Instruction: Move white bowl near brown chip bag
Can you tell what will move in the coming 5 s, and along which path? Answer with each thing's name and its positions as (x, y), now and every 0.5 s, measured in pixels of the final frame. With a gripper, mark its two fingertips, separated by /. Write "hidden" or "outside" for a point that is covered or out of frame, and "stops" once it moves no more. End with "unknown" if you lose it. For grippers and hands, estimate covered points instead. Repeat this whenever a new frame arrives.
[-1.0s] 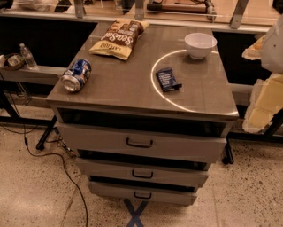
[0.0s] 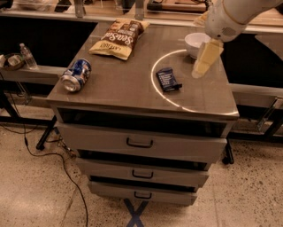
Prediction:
white bowl: (200, 46) (200, 46) (200, 46) (200, 46) (200, 46) (201, 45) (203, 44) (200, 30) (200, 24) (187, 25) (172, 29)
robot gripper with yellow fingers: (196, 75)/(195, 22) (195, 70)/(197, 18) (193, 69)/(202, 19) (194, 70)/(205, 25) (195, 71)/(209, 30) (195, 69)/(206, 38) (197, 58)/(199, 51) (192, 45)/(195, 37) (191, 39)/(195, 31) (180, 40)/(183, 32) (167, 44)/(169, 36)

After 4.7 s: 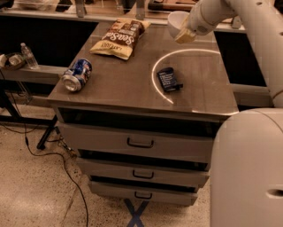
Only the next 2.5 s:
white bowl: (183, 25) (166, 30) (150, 35) (143, 46) (141, 51) (142, 50)
robot gripper with yellow fingers: (176, 41)/(179, 32) (163, 46)/(164, 38) (149, 51)/(149, 43) (144, 62)/(141, 47) (143, 73)/(137, 34) (151, 68)/(145, 21)

